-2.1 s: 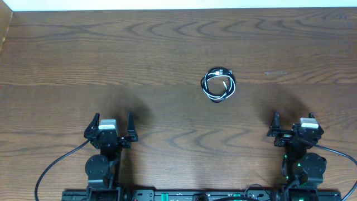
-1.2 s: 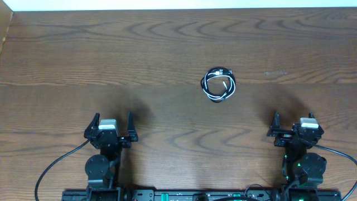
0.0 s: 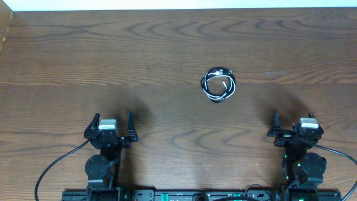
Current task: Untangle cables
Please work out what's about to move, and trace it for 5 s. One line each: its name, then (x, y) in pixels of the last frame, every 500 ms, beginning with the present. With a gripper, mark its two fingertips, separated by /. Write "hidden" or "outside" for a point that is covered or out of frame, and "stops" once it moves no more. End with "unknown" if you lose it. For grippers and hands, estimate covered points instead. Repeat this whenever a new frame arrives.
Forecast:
left gripper: (98, 113)/(130, 112) (97, 113)/(130, 112) (97, 113)/(129, 112) (96, 112)/(129, 110) (92, 106)/(129, 104) (94, 96)/(132, 97) (101, 87)/(137, 92) (112, 76)/(147, 82) (125, 65)/(159, 72) (126, 61)/(161, 67) (136, 60)/(169, 66)
right gripper: (277, 111)/(311, 113) (277, 111)/(311, 113) (277, 111)/(311, 113) (275, 111)/(309, 112) (275, 110)/(310, 111) (279, 97)/(316, 97) (283, 75)/(322, 74) (279, 68)/(319, 67) (273, 65)/(313, 64) (271, 64)/(311, 63) (274, 56)/(313, 57)

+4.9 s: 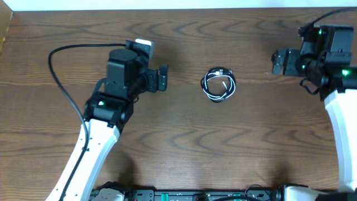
left gripper: (134, 60)/(167, 66) (153, 60)/(184, 66) (175, 62)/(202, 71) (198, 67)/(218, 84) (204, 72)/(218, 92) (204, 73)/(215, 93) (182, 61)/(202, 79) (174, 56)/(196, 76) (177, 58)/(197, 81) (179, 60)/(197, 83) (179, 60)/(197, 84)
right gripper: (274, 55)/(313, 56) (275, 59)/(313, 62) (276, 62)/(312, 66) (276, 62)/(312, 66) (271, 68)/(307, 71) (262, 82)/(295, 83) (242, 88)/(270, 86) (234, 89)/(259, 87) (229, 90)/(252, 87) (227, 90)/(249, 88) (229, 89)/(244, 87)

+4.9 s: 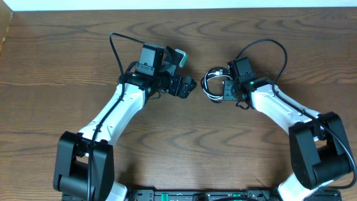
black cable: (218, 84) (218, 85) (224, 81) (234, 78) (233, 79) (231, 80) (229, 80) (223, 81) (216, 79) (190, 104) (187, 109)
white cable: (219, 85) (220, 86) (224, 83) (231, 82) (230, 83) (228, 83) (225, 84) (219, 81) (212, 78) (190, 105) (188, 111)
left gripper: (179, 60)/(197, 84) (180, 61)/(196, 86) (182, 61)/(198, 87) (193, 67)/(208, 91) (210, 85)/(218, 104) (215, 83)/(223, 102) (220, 82)/(227, 100) (219, 86)/(223, 98) (214, 86)/(216, 92) (209, 75)/(211, 78) (206, 74)/(209, 77)
right gripper: (228, 89)/(247, 87) (233, 88)/(237, 88) (238, 80)/(243, 79) (248, 76)/(252, 75) (247, 77)/(252, 76) (245, 78)/(250, 77) (243, 79)/(248, 78) (248, 79)/(253, 79) (264, 77)/(269, 78) (255, 73)/(277, 78) (241, 82)/(263, 85)

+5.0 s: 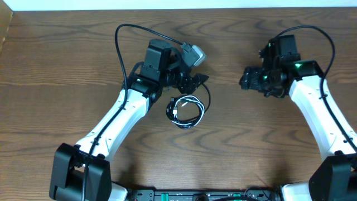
black cable: (187, 109) (187, 109) (187, 109) (187, 109) (186, 110) (192, 103) (208, 86) (238, 86) stops
white cable: (188, 111) (188, 111) (188, 111) (188, 111) (187, 111) (191, 105) (204, 88) (238, 90) (240, 89) stops
left gripper: (206, 74)/(209, 77) (163, 56)/(178, 67) (152, 59)/(171, 73) (144, 67)/(165, 77) (144, 70)/(164, 81) (150, 71)/(167, 85) (161, 73)/(175, 88) (180, 76)/(189, 90) (194, 81)/(202, 96) (190, 78)/(198, 93) (188, 78)/(195, 94)
right gripper: (241, 82)/(263, 85) (221, 98)/(242, 94) (207, 107)/(225, 99) (199, 110)/(216, 100) (200, 108)/(210, 102) (205, 100)/(209, 97) (213, 84)/(217, 82) (232, 76)/(237, 74) (231, 77)/(242, 75) (226, 77)/(242, 75) (226, 77)/(242, 75)

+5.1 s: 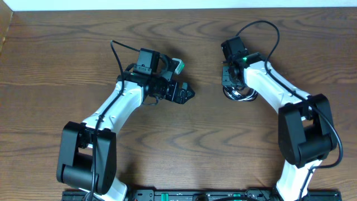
black cable: (239, 85) (239, 85) (239, 85) (238, 86) (221, 83) stops
white cable: (240, 89) (240, 89) (241, 88) (239, 89) (220, 80) stops
left gripper: (188, 79)/(195, 94) (188, 79)/(195, 94) (188, 79)/(195, 94) (188, 79)/(195, 95) (193, 82)/(200, 97) (193, 82)/(201, 97) (171, 74)/(181, 88) (162, 71)/(175, 84) stops
right gripper: (226, 77)/(242, 75) (225, 77)/(241, 75) (230, 77)/(235, 77) (235, 73)/(240, 73) (256, 58)/(265, 58) (240, 63)/(258, 62) (226, 76)/(241, 71) (216, 84)/(230, 76) (211, 88)/(225, 80) (211, 89)/(222, 82) (215, 87)/(221, 83)

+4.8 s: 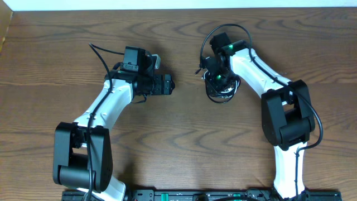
black cable: (221, 83) (223, 84) (221, 86) (219, 89) (219, 89) (219, 89) (219, 89) (219, 89) (220, 90) (220, 90) (205, 89)
white cable: (220, 81) (222, 83) (223, 86) (218, 87) (218, 88) (218, 88) (219, 88) (219, 88) (221, 88) (220, 87) (207, 85)
left gripper: (163, 72)/(175, 85) (163, 72)/(175, 85) (167, 73)/(178, 87) (180, 75)/(190, 89) (202, 79)/(210, 93) (211, 79)/(220, 92) (215, 79)/(224, 92) (216, 77)/(226, 89) (215, 79)/(222, 88) (208, 75)/(212, 81) (205, 68)/(207, 71)
right gripper: (213, 88)/(220, 83) (217, 85)/(221, 83) (225, 77)/(229, 74) (233, 70)/(246, 66) (241, 65)/(258, 63) (249, 61)/(266, 61) (250, 60)/(268, 61) (250, 61)/(268, 61) (250, 61)/(268, 61) (252, 60)/(269, 62) (239, 74)/(256, 75)

